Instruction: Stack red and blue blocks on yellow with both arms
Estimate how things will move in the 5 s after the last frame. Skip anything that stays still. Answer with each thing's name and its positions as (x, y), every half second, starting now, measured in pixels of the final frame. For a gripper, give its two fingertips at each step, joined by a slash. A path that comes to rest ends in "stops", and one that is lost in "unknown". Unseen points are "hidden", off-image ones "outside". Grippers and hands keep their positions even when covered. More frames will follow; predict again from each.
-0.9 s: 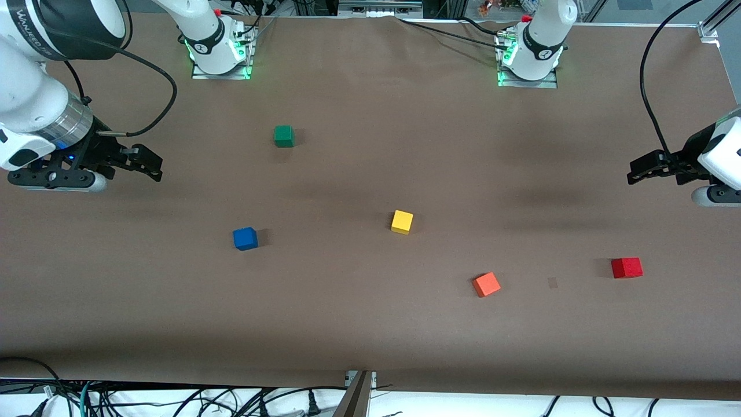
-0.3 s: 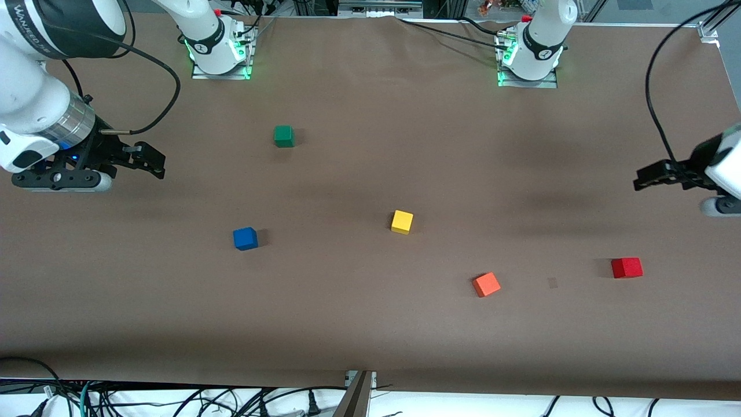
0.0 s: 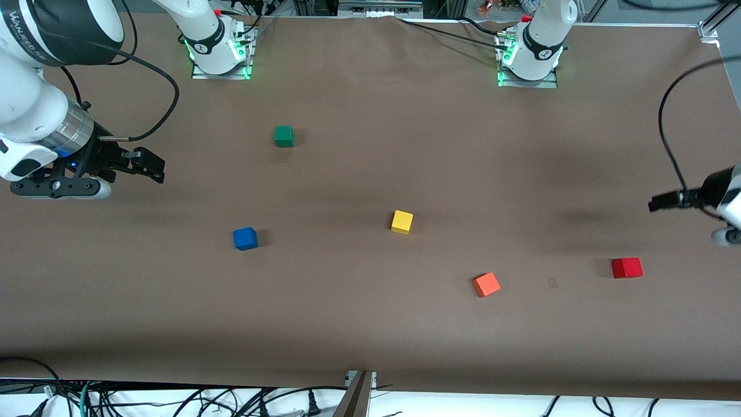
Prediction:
red block: (626, 268) (626, 268) (626, 268) (626, 268) (626, 268) (622, 272) (576, 274) hidden (420, 227) (410, 225) (406, 224)
robot's left gripper: (651, 207)/(692, 204) (622, 257)/(657, 254) (616, 266)/(649, 265) (619, 268)/(651, 268) (618, 271)/(645, 271) (623, 272)/(642, 272) (582, 278)/(602, 281) (457, 250)/(477, 256) (409, 221)/(427, 230) (398, 218)/(415, 226) (392, 218)/(409, 225)
robot's right gripper: (116, 179)/(160, 179) (116, 179)/(160, 179) (116, 179)/(160, 179) (124, 181)/(168, 181) (151, 198)/(191, 196) (204, 228)/(238, 226) (222, 236)/(253, 231) (230, 232)/(253, 228) (233, 235)/(251, 231) (225, 234)/(243, 231) (226, 233)/(244, 231)

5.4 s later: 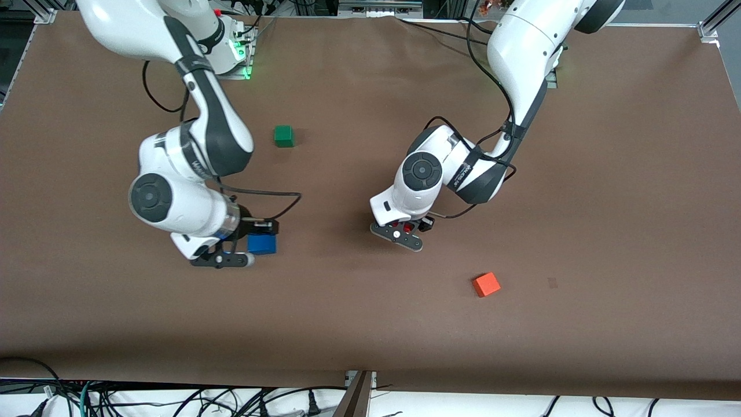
blue block: (262, 242) (285, 241) (316, 234) (352, 223) (388, 212) (402, 209) stops
robot's left gripper: (393, 219)/(411, 226) (391, 215)/(411, 223) (429, 230)/(467, 237) (570, 261)/(616, 255) (610, 243)/(654, 233) (622, 227)/(669, 219) (645, 197)/(687, 190) (633, 189)/(674, 182) (633, 190)/(674, 183) (637, 193)/(678, 186) (641, 193)/(684, 186)
robot's right gripper: (254, 231)/(274, 231) (284, 226)/(304, 229) (301, 223)/(320, 228) (367, 206)/(385, 213) (396, 197)/(414, 203) (398, 194)/(416, 199) (396, 200)/(414, 204) (392, 200)/(417, 205) (380, 202)/(412, 210) (272, 206)/(308, 220) (145, 171)/(184, 181)

